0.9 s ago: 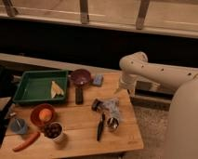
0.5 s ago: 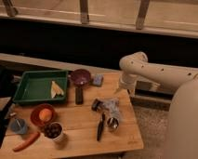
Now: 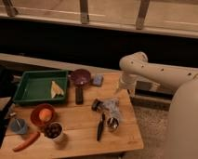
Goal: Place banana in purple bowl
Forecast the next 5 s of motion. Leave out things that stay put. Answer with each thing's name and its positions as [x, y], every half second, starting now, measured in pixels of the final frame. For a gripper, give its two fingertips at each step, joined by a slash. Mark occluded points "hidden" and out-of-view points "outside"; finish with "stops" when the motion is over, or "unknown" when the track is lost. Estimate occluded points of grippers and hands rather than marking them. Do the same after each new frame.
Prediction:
robot's right gripper: [115, 92]/[133, 94] [115, 92]/[133, 94] [115, 92]/[133, 94] [114, 90]/[131, 92] [95, 83]/[112, 81] [72, 89]/[89, 80] [72, 90]/[89, 81] [64, 90]/[79, 79] [50, 88]/[64, 78] [49, 88]/[62, 78] [48, 88]/[60, 78]

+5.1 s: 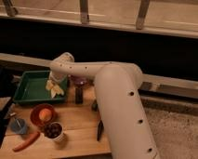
yellow banana peel: [56, 90] [56, 90] [56, 90] [54, 90] [52, 89] [53, 81] [68, 71] [84, 75] [80, 75] [73, 74] [74, 76]
robot's right gripper: [48, 88]/[61, 78] [49, 90]/[61, 81] [49, 92]/[61, 83] [51, 90]/[56, 86] [53, 87]/[53, 86] [54, 77]/[55, 76] [68, 67]/[69, 66] [85, 70]/[86, 70] [87, 73]/[88, 72] [73, 72]/[77, 70] [68, 73]/[82, 68]

